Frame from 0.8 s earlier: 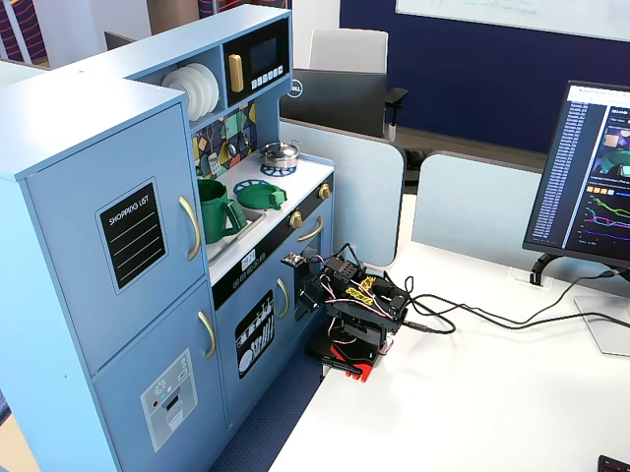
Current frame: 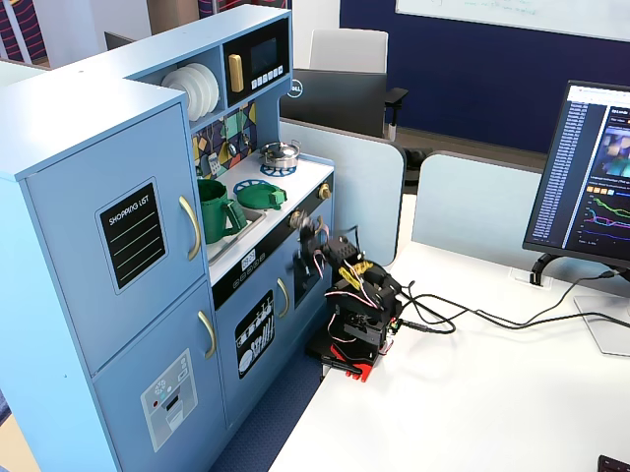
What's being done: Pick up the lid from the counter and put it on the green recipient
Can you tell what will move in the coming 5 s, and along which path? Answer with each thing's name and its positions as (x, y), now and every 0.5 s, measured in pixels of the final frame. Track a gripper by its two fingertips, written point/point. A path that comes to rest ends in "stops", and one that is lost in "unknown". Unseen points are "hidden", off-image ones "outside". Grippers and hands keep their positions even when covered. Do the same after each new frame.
green lid: (260, 196) (260, 196) (260, 196) (259, 196) (245, 174) (222, 167) (210, 177) (207, 185) stops
black robot gripper: (288, 269)/(290, 268) (272, 205)/(275, 201) (267, 203)/(277, 197) (265, 201)/(278, 196) (256, 179)/(265, 174) (234, 169)/(243, 165) (222, 177)/(230, 173) (218, 184)/(226, 180) (214, 192)/(228, 182) (243, 222)/(259, 205) (279, 297)/(285, 292)

